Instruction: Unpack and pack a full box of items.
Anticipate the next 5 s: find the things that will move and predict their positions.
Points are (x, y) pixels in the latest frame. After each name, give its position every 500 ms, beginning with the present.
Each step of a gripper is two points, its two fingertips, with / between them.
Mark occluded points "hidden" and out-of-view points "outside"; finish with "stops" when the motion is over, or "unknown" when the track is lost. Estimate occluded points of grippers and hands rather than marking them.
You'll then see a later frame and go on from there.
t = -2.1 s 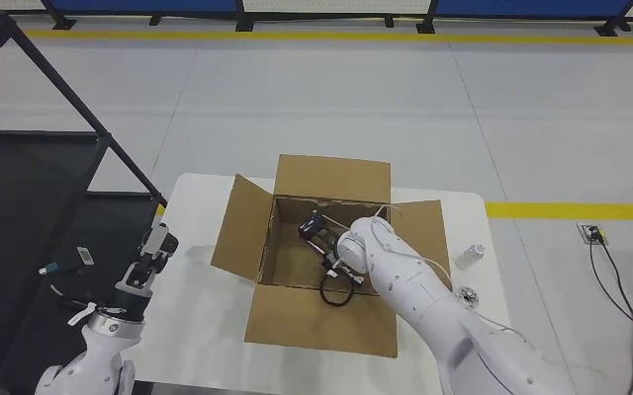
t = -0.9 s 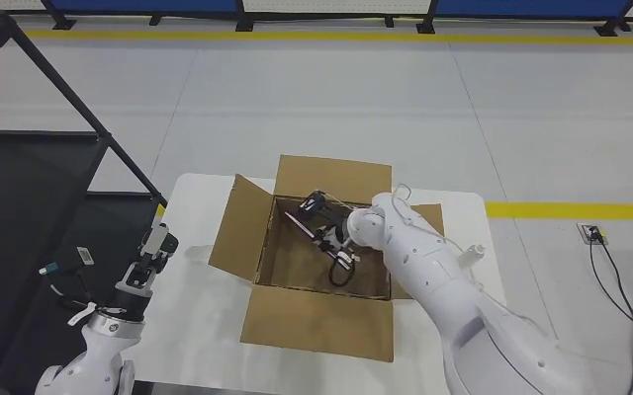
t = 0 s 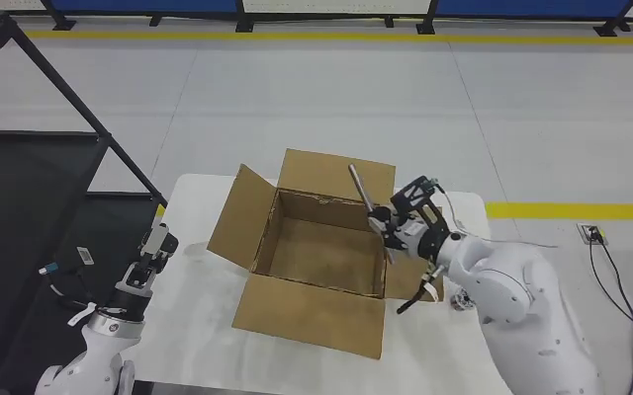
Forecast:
metal rod with black band: (372, 214) (469, 233) (456, 275) (441, 284) (434, 285) (429, 286) (420, 287) (412, 287) stops
round metal coupling: (465, 297) (465, 297) (465, 297) (465, 297) hidden hidden hidden (481, 303) stops
robot's left gripper: (164, 234)/(162, 227) (164, 234)/(162, 227) (164, 234)/(162, 227) (164, 234)/(162, 227) (164, 234)/(162, 227) (164, 234)/(162, 227) (164, 234)/(162, 227) (164, 234)/(162, 227) (149, 234)/(154, 222) (189, 235)/(214, 234) (202, 234)/(231, 230)
robot's right gripper: (371, 217)/(371, 216) (465, 231)/(466, 231) (453, 272)/(454, 273) (437, 282)/(438, 282) (431, 285)/(432, 286) (428, 287)/(429, 287) (418, 282)/(437, 286) (426, 271)/(446, 275) (446, 243)/(478, 253) (447, 235)/(481, 242) (438, 238)/(470, 244)

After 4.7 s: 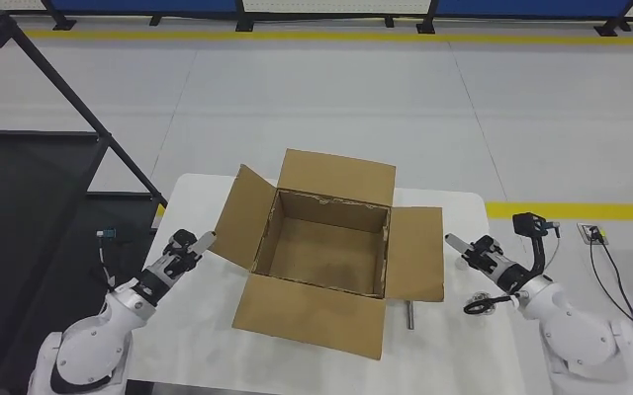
cardboard box: (322, 250) (322, 250) (321, 251) (319, 251) (307, 253) (297, 256) (290, 255) stops
robot's left gripper: (189, 236)/(214, 235) (209, 236)/(238, 228) (226, 230)/(232, 227) (222, 233)/(222, 233) (203, 242)/(203, 241) (193, 249)/(194, 249) (185, 242)/(186, 241) (168, 251)/(193, 239) (160, 241)/(176, 229) (162, 242)/(177, 230) (164, 245)/(177, 232)
robot's right gripper: (445, 236)/(480, 243) (439, 239)/(469, 246) (444, 239)/(472, 246) (446, 237)/(474, 245) (443, 237)/(472, 241) (435, 259)/(475, 251) (424, 275)/(467, 261) (413, 282)/(454, 259) (407, 323)/(453, 292) (401, 318)/(447, 290) (388, 293)/(431, 279)

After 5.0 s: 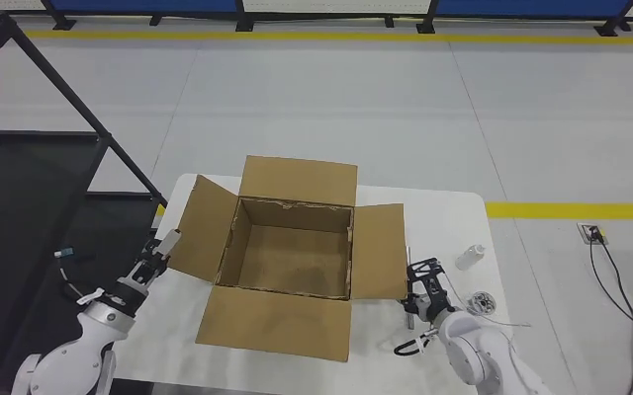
metal rod with black band: (409, 286) (409, 286) (409, 286) (411, 282) (427, 254) (379, 231) (318, 240) (290, 256) (291, 260) (301, 265) (304, 264)
robot's left gripper: (164, 245)/(177, 232) (164, 244)/(178, 230) (160, 243)/(173, 228) (156, 243)/(169, 228) (156, 244)/(168, 230) (145, 250)/(153, 236) (127, 260)/(130, 247) (129, 261)/(130, 249) (134, 261)/(136, 247) (147, 253)/(153, 241) (149, 254)/(156, 242)
robot's right gripper: (388, 293)/(431, 279) (396, 287)/(418, 281) (398, 286)/(416, 282) (405, 285)/(407, 285) (433, 250)/(434, 250) (382, 230)/(384, 229) (295, 240)/(296, 238) (278, 247)/(278, 246) (279, 246)/(280, 245) (291, 255)/(291, 254) (286, 269)/(301, 250)

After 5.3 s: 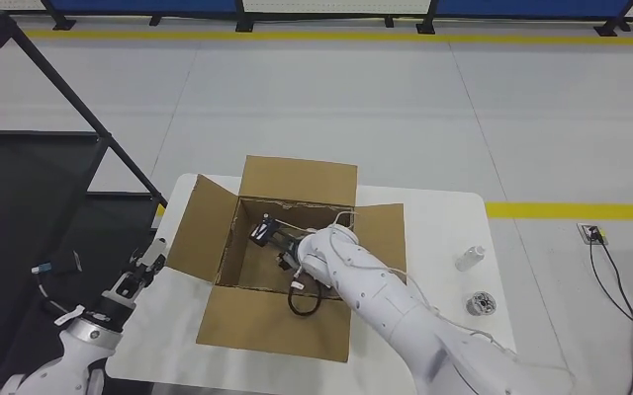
round metal coupling: (481, 303) (481, 303) (481, 303) hidden (481, 299) (483, 279) (485, 260) (470, 232) (330, 228) hidden hidden
robot's left gripper: (153, 251)/(162, 241) (157, 249)/(166, 239) (171, 248)/(181, 240) (128, 237)/(132, 226) (132, 234)/(139, 231) stops
robot's right gripper: (275, 261)/(290, 241) (257, 252)/(293, 212) (344, 224)/(408, 199) (451, 257)/(521, 262) (470, 291)/(531, 303) (457, 293)/(507, 302) (473, 283)/(498, 288) (449, 224)/(481, 223) (314, 229)/(335, 213) (298, 253)/(315, 237) (298, 255)/(315, 241)

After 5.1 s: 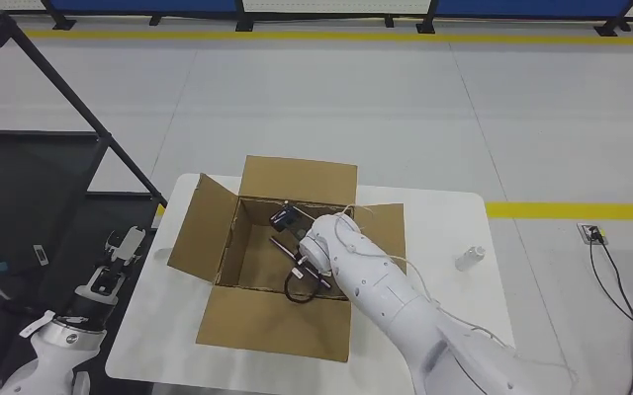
small white plastic bottle: (470, 257) (470, 257) (470, 257) (470, 257) (470, 257) (470, 257) (459, 237) (445, 211) (342, 214) (282, 248) hidden
robot's right gripper: (297, 255)/(315, 240) (290, 254)/(321, 229) (277, 243)/(319, 211) (337, 236)/(396, 212) (445, 221)/(512, 235) (450, 241)/(507, 256) (460, 247)/(484, 253) (448, 211)/(460, 212) (327, 204)/(339, 198) (276, 249)/(283, 241) (270, 259)/(281, 244)

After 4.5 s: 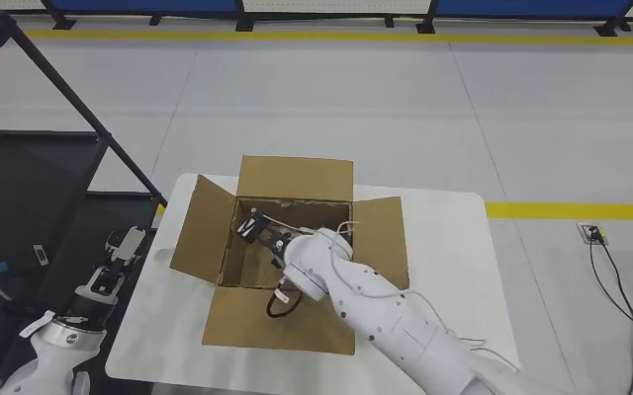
robot's left gripper: (132, 234)/(139, 231) (132, 234)/(139, 231) (132, 234)/(139, 231) (156, 236)/(170, 223) (189, 234)/(212, 224) (227, 237)/(257, 234) (249, 240)/(282, 237) (251, 241)/(282, 235) (250, 242)/(279, 231) (250, 241)/(280, 229) (216, 247)/(239, 241)
robot's right gripper: (276, 249)/(283, 241) (270, 259)/(281, 244) (254, 262)/(285, 225) (255, 241)/(304, 201) (264, 227)/(314, 193) (361, 211)/(401, 201) (379, 224)/(404, 226) (337, 232)/(347, 222) (298, 252)/(317, 231) (294, 260)/(316, 234) (291, 247)/(311, 219)

